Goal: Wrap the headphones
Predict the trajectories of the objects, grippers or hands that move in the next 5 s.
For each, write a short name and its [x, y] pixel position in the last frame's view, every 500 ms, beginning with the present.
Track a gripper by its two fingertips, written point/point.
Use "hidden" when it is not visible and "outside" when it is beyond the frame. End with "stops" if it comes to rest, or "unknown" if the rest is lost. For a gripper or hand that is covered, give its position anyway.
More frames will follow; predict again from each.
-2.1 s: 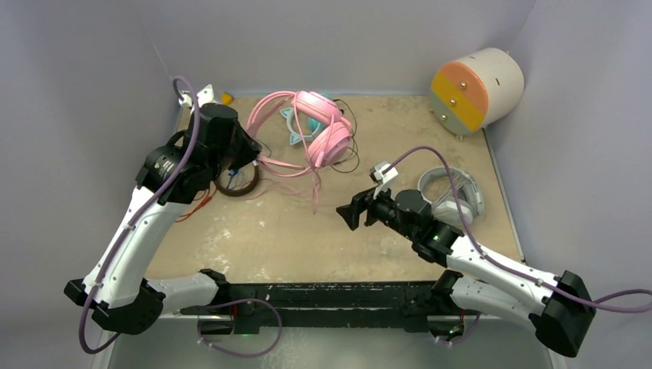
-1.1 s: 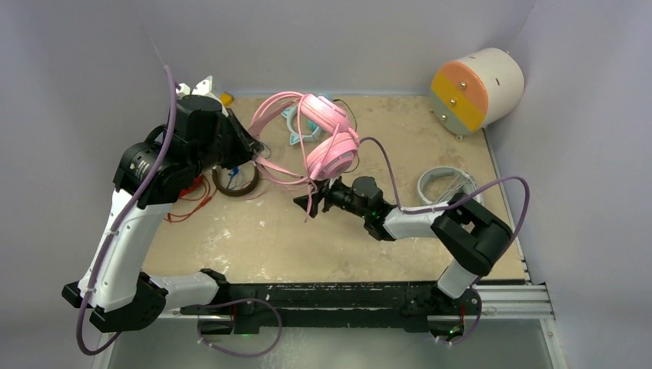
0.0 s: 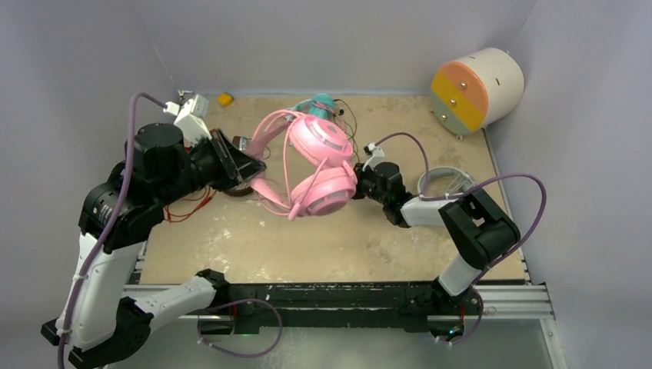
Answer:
pink headphones with cable: [309, 164] [319, 213] [315, 244] [304, 229] [311, 200] [314, 178] [311, 164] [312, 154] stops
robot's left gripper: [264, 165]/[266, 164] [285, 202]/[287, 202] [281, 219]/[283, 220] [264, 204]/[266, 205] [271, 193]/[273, 193] [272, 186]/[274, 185] [268, 177]/[270, 176] [270, 172]/[272, 171] [264, 171]/[265, 170] [257, 169]/[259, 167] [258, 169]/[260, 168]
robot's right gripper: [336, 183]/[336, 183] [360, 169]/[360, 169] [371, 149]/[371, 149] [367, 167]/[367, 167] [365, 176]/[365, 176] [346, 200]/[346, 200] [325, 231]/[327, 229] [330, 245]/[334, 243] [332, 239]/[340, 235] [308, 237]/[319, 224] [285, 219]/[293, 203]

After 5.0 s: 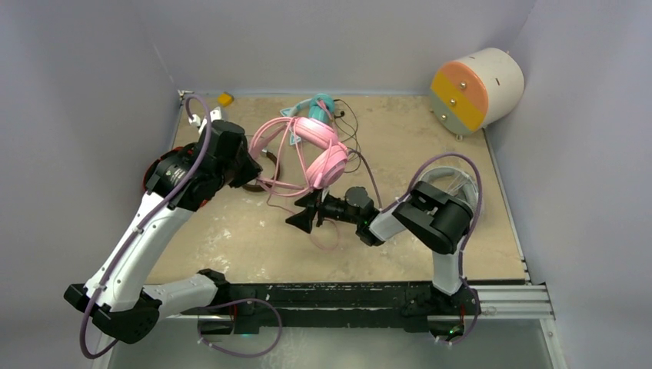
pink headphones with cable: [307, 154] [307, 154] [307, 153] [301, 139] [302, 147] [310, 171] [318, 213] [308, 229] [303, 229] [304, 209] [308, 187]
robot's left gripper: [258, 168]/[260, 167] [259, 167]/[261, 166] [258, 166]/[260, 165] [250, 153]/[252, 152] [244, 149]/[246, 148] [262, 163]/[264, 162] [287, 192]/[288, 192] [279, 195]/[281, 197] [274, 188]/[276, 189] [271, 176]/[273, 177] [261, 171]/[263, 171]
robot's right gripper: [285, 220]/[293, 203] [278, 217]/[284, 204] [291, 215]/[291, 215] [308, 222]/[308, 222] [323, 234]/[323, 234] [337, 206]/[337, 206] [345, 194]/[345, 194] [350, 209]/[350, 209] [344, 218]/[344, 218] [330, 209]/[330, 208] [315, 225]/[316, 223]

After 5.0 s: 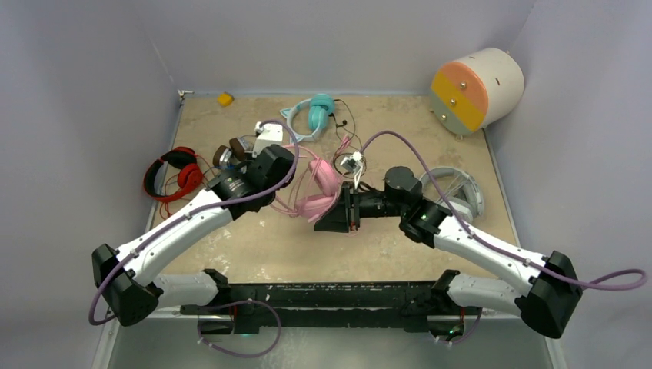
pink headphones with cable: [309, 186] [312, 180] [315, 172] [316, 168] [316, 165] [316, 163] [316, 167] [312, 172] [310, 207] [303, 222] [294, 226]
robot's left gripper: [261, 171]/[263, 171] [263, 172]/[266, 172] [264, 174]/[266, 173] [267, 168]/[269, 168] [267, 169]/[269, 169] [267, 168]/[269, 167] [268, 167]/[270, 166] [265, 163]/[266, 163] [271, 194]/[273, 194] [270, 197]/[272, 198] [262, 197]/[264, 198]
robot's right gripper: [314, 226]/[315, 224] [322, 221]/[324, 218] [351, 216]/[355, 214] [328, 217]/[346, 199] [313, 230]/[320, 207] [301, 233]/[306, 211] [304, 229]/[308, 216] [307, 220]/[307, 218] [328, 184]/[328, 184] [345, 177]/[345, 177] [337, 203]/[337, 203]

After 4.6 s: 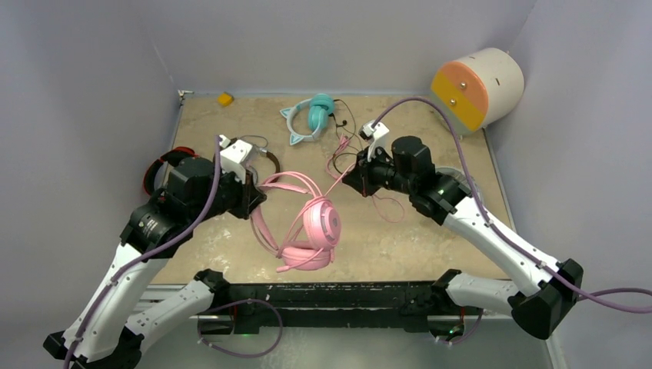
pink headphones with cable: [302, 225] [292, 226] [304, 201] [312, 180] [313, 171] [314, 154] [310, 139] [307, 134] [307, 135] [303, 133] [299, 132]
robot's left gripper: [265, 195]/[267, 196] [262, 191]/[263, 193] [266, 170]/[268, 171] [266, 169]/[268, 169] [268, 175]/[269, 174] [273, 172]/[275, 171] [270, 161]/[271, 160] [262, 155]/[264, 154] [261, 154]/[263, 153] [258, 154]/[260, 153] [253, 150]/[255, 149]
robot's right gripper: [344, 178]/[344, 178] [335, 208]/[335, 208] [326, 212]/[326, 212] [312, 215]/[313, 214] [309, 220]/[311, 220] [308, 226]/[310, 225] [320, 242]/[324, 241] [327, 235]/[337, 226] [326, 243]/[338, 221] [337, 244]/[347, 219] [346, 240]/[360, 228]

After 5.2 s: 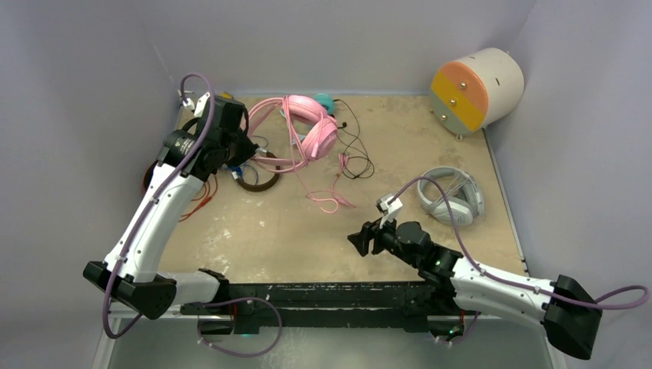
pink headphones with cable: [298, 132] [299, 133] [303, 134] [308, 144] [310, 167] [283, 160] [290, 145] [299, 202] [305, 220] [316, 231] [321, 220]
robot's left gripper: [252, 151]/[254, 150] [254, 153]/[256, 151] [258, 153]/[259, 152] [264, 155]/[266, 154] [267, 172]/[269, 171] [233, 167]/[235, 166] [242, 154]/[244, 153] [256, 177]/[258, 178] [270, 200]/[272, 201] [283, 208]/[285, 209] [286, 200]/[288, 201]
robot's right gripper: [348, 236]/[363, 226] [341, 210]/[360, 200] [333, 199]/[340, 194] [353, 188]/[353, 188] [368, 185]/[368, 185] [368, 192]/[368, 192] [366, 195]/[366, 195] [376, 174]/[376, 174] [383, 143]/[383, 143] [376, 145]/[376, 145] [373, 152]/[373, 152]

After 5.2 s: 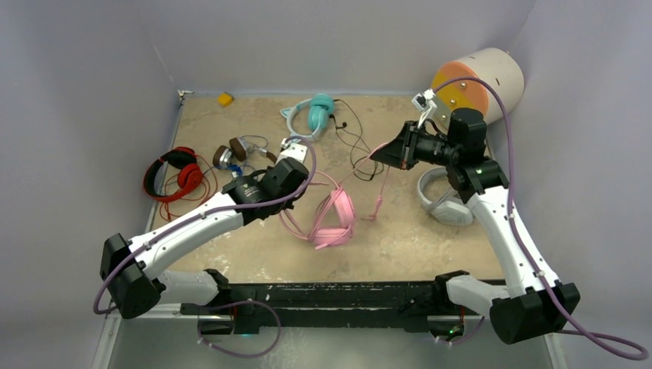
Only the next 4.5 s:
pink headphones with cable: [322, 213] [325, 193] [323, 174] [318, 157] [316, 151] stops
robot's left gripper: [282, 192]/[284, 193] [280, 175]/[283, 175] [279, 175]/[281, 174] [274, 172]/[276, 171] [269, 168]/[271, 166] [264, 167]/[266, 165] stops
robot's right gripper: [372, 154]/[372, 154] [357, 171]/[357, 171] [334, 200]/[334, 200] [316, 225]/[318, 224] [324, 225]/[327, 223] [321, 230]/[333, 221] [314, 228]/[330, 207] [307, 244]/[320, 225] [309, 262]/[320, 246] [315, 251]/[316, 250]

